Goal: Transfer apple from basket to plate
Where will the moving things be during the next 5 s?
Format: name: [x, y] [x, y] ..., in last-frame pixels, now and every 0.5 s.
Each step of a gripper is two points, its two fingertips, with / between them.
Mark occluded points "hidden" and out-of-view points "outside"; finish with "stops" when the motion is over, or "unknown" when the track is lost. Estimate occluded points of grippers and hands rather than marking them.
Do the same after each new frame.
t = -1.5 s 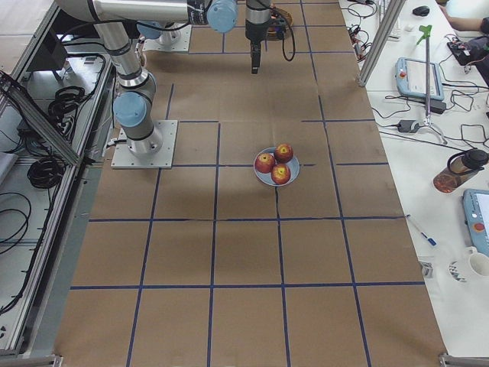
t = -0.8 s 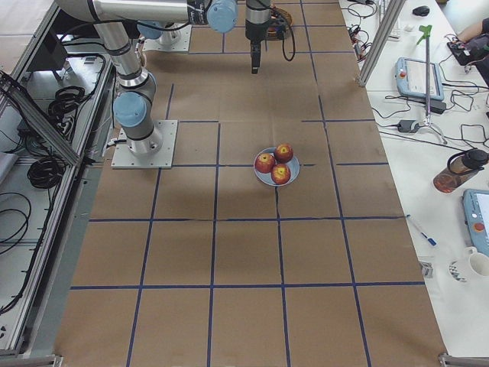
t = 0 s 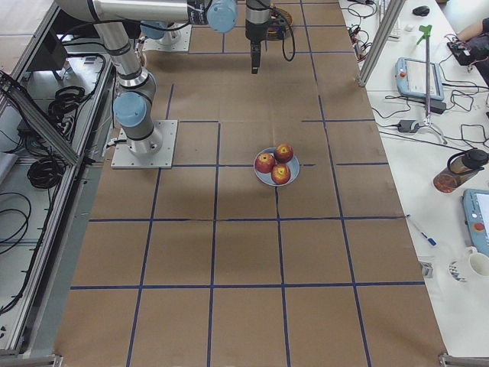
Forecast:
red-yellow apple: [276, 17] [276, 17] [276, 17] [276, 17] [276, 17] [276, 15] [277, 14] [279, 18] [280, 34] [276, 51] [273, 69]
robot's left gripper: outside outside [272, 4]/[265, 12] [275, 11]/[269, 20] [275, 19]/[269, 27] [275, 24]/[270, 32] [274, 27]/[271, 31] [282, 23]/[279, 28] [284, 39]/[282, 45] [279, 69]/[278, 75] [273, 78]/[272, 84]

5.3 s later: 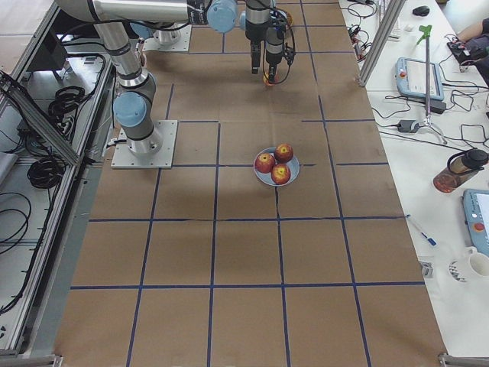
robot's left gripper: [273, 78]/[272, 85] [273, 77]/[272, 85] [274, 67]/[272, 78] [270, 34]/[267, 45] outside/[254, 7] outside stops
robot's right gripper: [254, 59]/[255, 73] [254, 59]/[255, 73] [254, 59]/[255, 73] [255, 59]/[255, 73] [265, 56]/[265, 70] [274, 50]/[274, 62] [276, 60]/[276, 72] [274, 72]/[273, 84] [274, 77]/[273, 89] [275, 79]/[274, 86] [279, 74]/[279, 81]

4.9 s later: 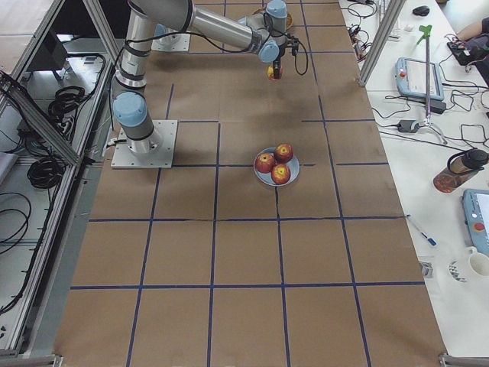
red-yellow apple: [275, 72] [282, 90] [287, 111] [287, 136] [285, 147] [282, 152] [280, 155] stops
robot's right gripper: [277, 74]/[277, 81] [287, 84]/[287, 91] [287, 114]/[288, 123] [286, 137]/[288, 147] [286, 149]/[288, 159] [281, 154]/[283, 163] [280, 151]/[283, 165] [281, 138]/[285, 157] [274, 100]/[276, 117] [261, 67]/[262, 83] [258, 60]/[259, 76]

